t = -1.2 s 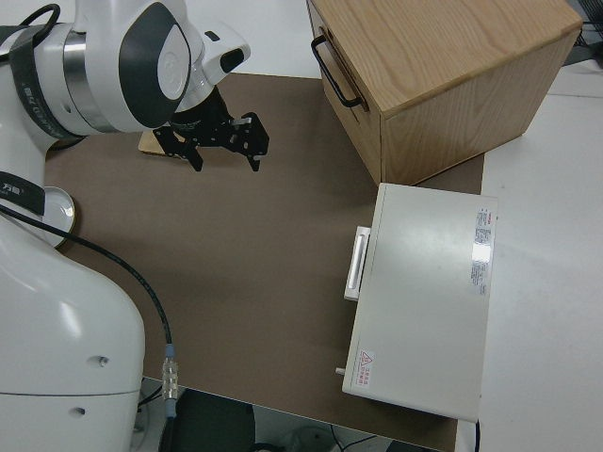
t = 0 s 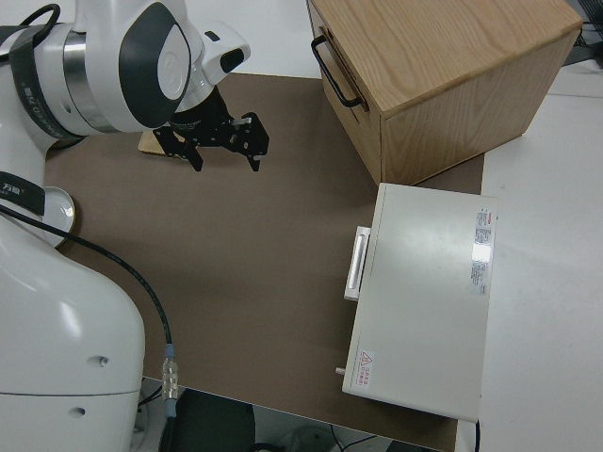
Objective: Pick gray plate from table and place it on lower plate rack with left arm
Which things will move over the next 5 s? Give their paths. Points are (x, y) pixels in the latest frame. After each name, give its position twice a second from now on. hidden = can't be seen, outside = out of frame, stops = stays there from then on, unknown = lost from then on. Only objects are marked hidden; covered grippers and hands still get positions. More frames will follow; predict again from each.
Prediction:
gray plate: (44, 218) (44, 218) (44, 218) (44, 218) (44, 218) (45, 218) (40, 209) (34, 197) hidden hidden hidden

